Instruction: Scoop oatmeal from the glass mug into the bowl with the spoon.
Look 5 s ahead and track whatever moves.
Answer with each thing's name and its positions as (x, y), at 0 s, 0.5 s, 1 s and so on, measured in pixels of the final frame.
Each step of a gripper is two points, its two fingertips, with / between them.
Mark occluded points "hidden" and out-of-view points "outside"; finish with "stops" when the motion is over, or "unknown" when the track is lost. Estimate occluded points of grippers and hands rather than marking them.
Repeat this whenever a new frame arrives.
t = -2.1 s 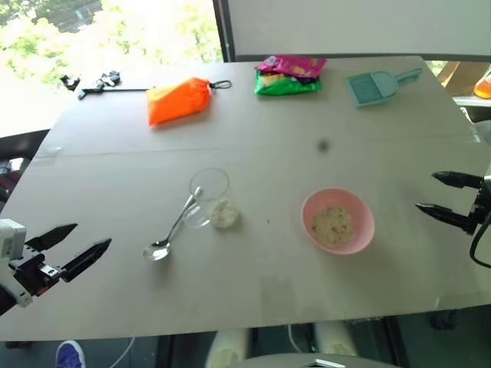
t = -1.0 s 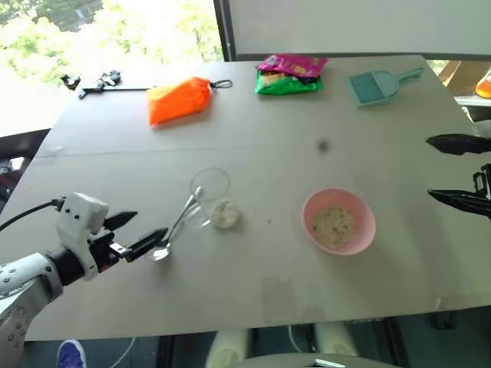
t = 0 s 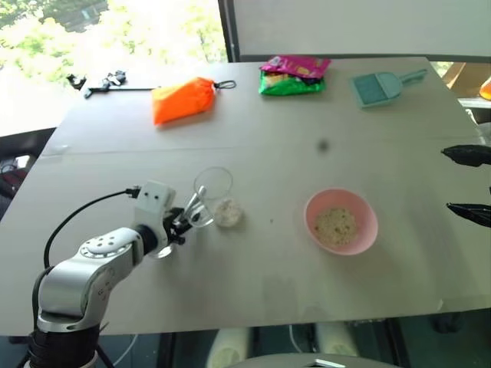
metal spoon: (174, 228) (178, 227) (194, 173) (217, 113) (235, 79) (248, 86) (255, 89) (261, 87) (264, 88) (281, 85) (354, 93)
glass mug: (217, 199) (219, 199) (214, 200) (209, 201) (206, 202) (206, 202) (206, 202) (206, 202) (206, 202) (207, 201) (211, 199)
left gripper: (183, 209)/(199, 215) (186, 211)/(190, 214) (202, 156)/(206, 159) (225, 95)/(230, 100) (244, 62)/(249, 68) (257, 71)/(263, 77) (262, 74)/(268, 81) (268, 71)/(274, 78) (271, 72)/(276, 79) (216, 55)/(248, 87) (130, 182)/(159, 188)
right gripper: (440, 151)/(447, 205) (439, 146)/(441, 198) (378, 100)/(373, 133) (306, 57)/(301, 71) (262, 31)/(257, 35) (272, 38)/(268, 42) (279, 44)/(275, 48) (269, 51)/(265, 54) (275, 54)/(271, 58) (298, 52)/(294, 56) (372, 71)/(369, 75)

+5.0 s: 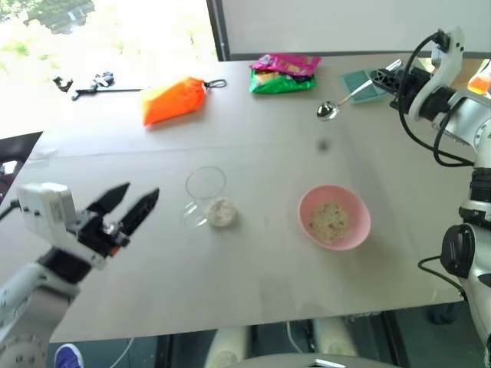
metal spoon: (354, 93) (357, 92) (357, 91) (354, 92) (339, 84) (312, 84) (295, 114) (288, 136) (295, 129) (317, 120) (342, 119)
glass mug: (211, 199) (214, 197) (213, 197) (206, 197) (208, 177) (238, 143) (274, 134) (282, 143) (285, 141) (290, 147) (297, 157)
left gripper: (130, 182)/(159, 188) (152, 203)/(181, 210) (170, 200)/(196, 208) (173, 192)/(181, 197) (174, 164)/(181, 167) (209, 120)/(213, 126) (250, 106)/(252, 113) (262, 113)/(264, 119) (264, 110)/(267, 116) (271, 116)/(273, 121) (281, 124)/(283, 130)
right gripper: (372, 71)/(369, 75) (377, 71)/(374, 74) (377, 69)/(374, 73) (374, 69)/(371, 73) (360, 56)/(356, 60) (329, 52)/(325, 56) (304, 86)/(300, 90) (292, 114)/(287, 118) (305, 101)/(300, 105) (334, 89)/(329, 93) (364, 88)/(360, 92)

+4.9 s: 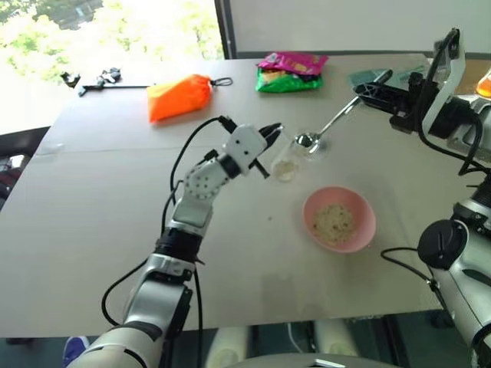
metal spoon: (338, 117) (361, 124) (371, 130) (377, 153) (380, 147) (381, 135) (368, 112) (303, 124) (238, 138) (191, 147) (190, 151)
glass mug: (296, 155) (302, 163) (304, 162) (305, 163) (303, 159) (299, 158) (295, 152) (282, 139) (230, 142) (187, 153) (185, 155)
left gripper: (280, 123)/(282, 129) (287, 132)/(288, 137) (292, 130)/(292, 136) (295, 131)/(295, 137) (292, 128)/(291, 134) (286, 126)/(286, 132) (278, 121)/(278, 128) (257, 114)/(260, 120) (199, 133)/(204, 135) (154, 148)/(161, 150) (148, 150)/(163, 152)
right gripper: (358, 86)/(354, 90) (385, 94)/(381, 99) (394, 103)/(390, 107) (401, 124)/(397, 128) (403, 118)/(399, 122) (403, 106)/(399, 111) (391, 82)/(386, 86) (339, 91)/(330, 97) (367, 100)/(341, 121) (392, 158)/(370, 187) (394, 167)/(380, 207)

